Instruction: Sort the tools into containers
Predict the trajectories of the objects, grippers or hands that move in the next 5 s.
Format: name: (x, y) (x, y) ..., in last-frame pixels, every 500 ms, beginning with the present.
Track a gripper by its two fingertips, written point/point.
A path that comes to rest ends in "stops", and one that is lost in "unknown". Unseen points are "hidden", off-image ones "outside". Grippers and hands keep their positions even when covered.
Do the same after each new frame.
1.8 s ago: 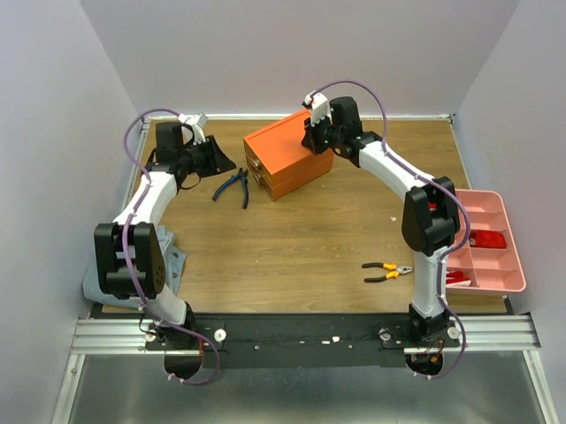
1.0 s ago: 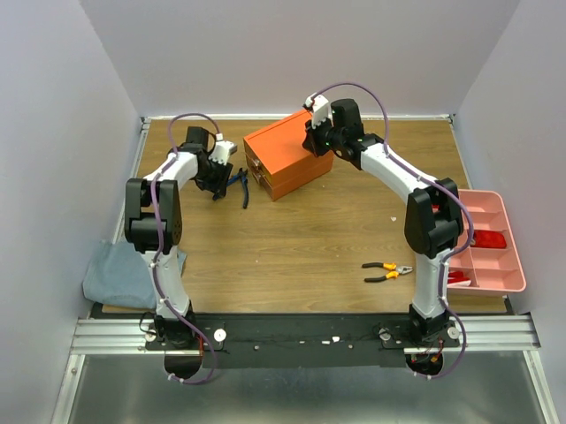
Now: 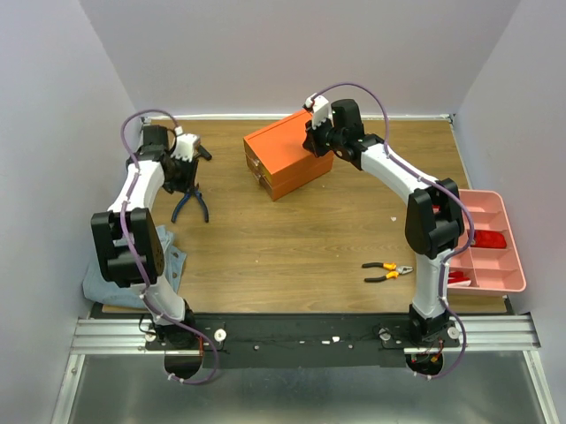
blue-handled pliers: (191, 202) (191, 202) (191, 202) (191, 202) (191, 202) (191, 202) (191, 202) (193, 199) (201, 184) (220, 151) (229, 159)
clear plastic drawer: (279, 171) (279, 171) (279, 171) (273, 174) (245, 185) stops
robot's left gripper: (185, 187)/(195, 190) (235, 175)/(245, 174) (250, 176)/(257, 172) (250, 181)/(257, 177) (217, 202)/(226, 197) (191, 175)/(203, 174) (177, 204)/(187, 207) (178, 207)/(183, 209) (188, 185)/(188, 185) (213, 160)/(213, 160) (221, 164)/(221, 164)

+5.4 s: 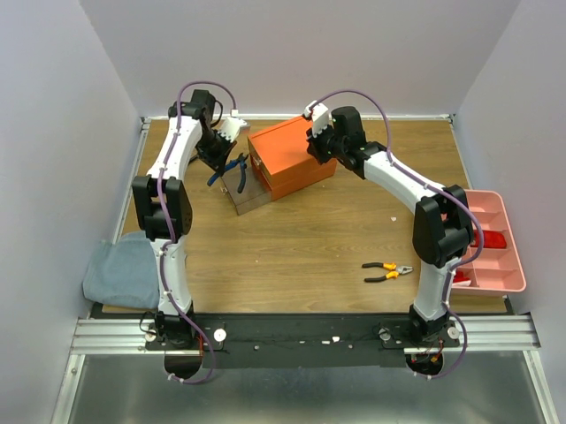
blue-handled pliers: (232, 171) (234, 175) (240, 175) (237, 182) (237, 184) (241, 182) (248, 180) stops
yellow and black pliers: (387, 271) (387, 271) (387, 271) (387, 271) (387, 271) (387, 271) (387, 271) (387, 271) (387, 271) (387, 271) (371, 247)
robot's left gripper: (222, 174)/(222, 174) (225, 180)/(225, 180) (229, 180)/(229, 180) (229, 171)/(234, 172) (229, 174)/(235, 176) (232, 177)/(232, 177) (241, 175)/(241, 175) (234, 166)/(236, 166) (196, 168)/(201, 169) (192, 177)/(198, 179) (190, 179)/(197, 180)
robot's right gripper: (308, 152)/(308, 152) (308, 152)/(308, 152) (308, 152)/(308, 152) (308, 152)/(308, 152) (308, 152)/(308, 152) (309, 152)/(309, 152) (307, 152)/(307, 152) (313, 159)/(319, 153) (366, 234)/(373, 216) (387, 283)/(386, 261) (376, 259)/(376, 257)

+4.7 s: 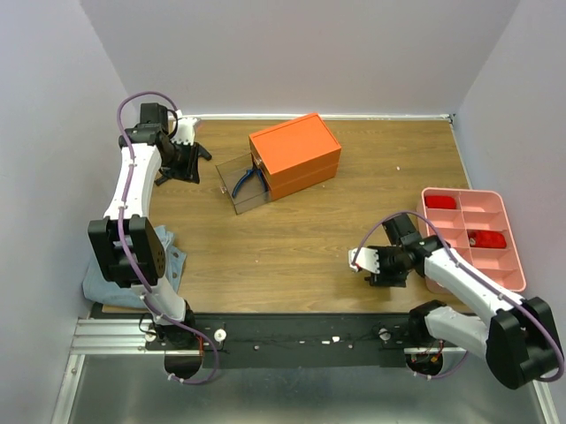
yellow and black pliers: (387, 271) (355, 234) (281, 195) (237, 186) (234, 184) (233, 175) (239, 185) (239, 185) (249, 181) (263, 176) hidden
clear plastic drawer: (245, 185) (245, 185) (245, 185) (245, 185) (245, 185) (245, 185) (245, 185) (245, 185) (257, 180) (274, 173) (281, 171)
robot's left gripper: (192, 180)/(198, 181) (190, 182)/(196, 184) (183, 188)/(189, 189) (189, 195)/(195, 195) (188, 198)/(195, 199) (189, 200)/(196, 201) (200, 200)/(205, 199) (214, 178)/(214, 178) (232, 178)/(232, 178) (259, 174)/(259, 174) (263, 173)/(263, 173)
robot's right gripper: (387, 280)/(386, 263) (350, 226)/(350, 226) (278, 198)/(277, 197) (232, 187)/(233, 187) (232, 183)/(232, 183) (233, 175)/(233, 174) (248, 142)/(256, 131) (334, 116)/(334, 116) (339, 132)/(339, 132) (333, 146)/(333, 146) (334, 149)/(334, 149)

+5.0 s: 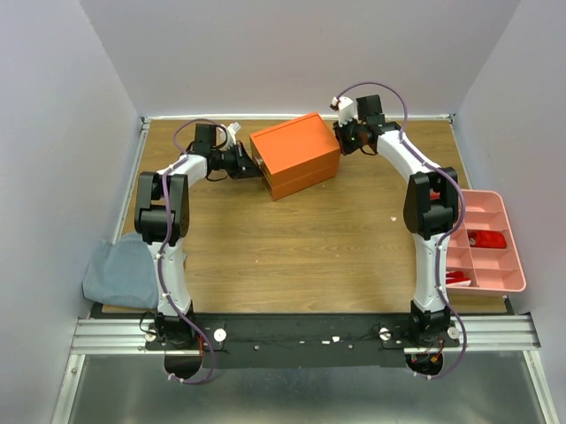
black mallet: hidden (184, 165) (184, 165) (184, 165) (185, 166) (189, 167) (205, 153) (266, 103) (289, 121) (292, 136) (294, 136)
robot's left gripper: (263, 174)/(263, 174) (192, 155)/(199, 155) (172, 152)/(181, 159) (173, 156)/(182, 164) (180, 165)/(188, 173) (186, 173)/(187, 174) (198, 154)/(199, 155) (259, 99)/(260, 100) (291, 124)/(291, 125) (291, 139)/(292, 140) (293, 139)/(294, 140)
robot's right gripper: (334, 149)/(334, 149) (338, 146)/(338, 146) (340, 151)/(340, 151) (341, 156)/(341, 156) (342, 158)/(342, 158) (339, 158)/(339, 158) (343, 158)/(343, 158) (357, 154)/(378, 140) (363, 162)/(385, 147) (364, 168)/(386, 154) (364, 169)/(386, 154)

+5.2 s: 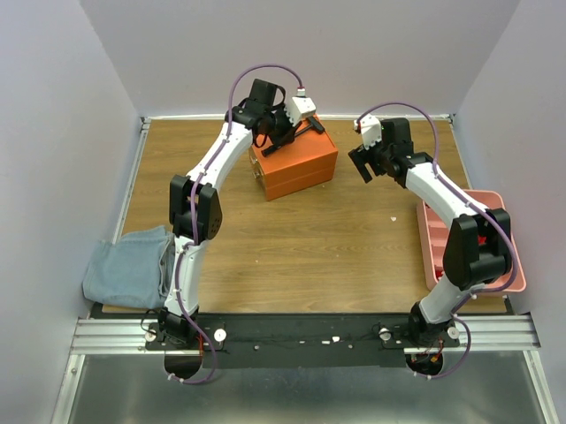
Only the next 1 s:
robot's left gripper: (292, 139)/(293, 140) (290, 140)/(291, 141) (279, 121)/(293, 141)

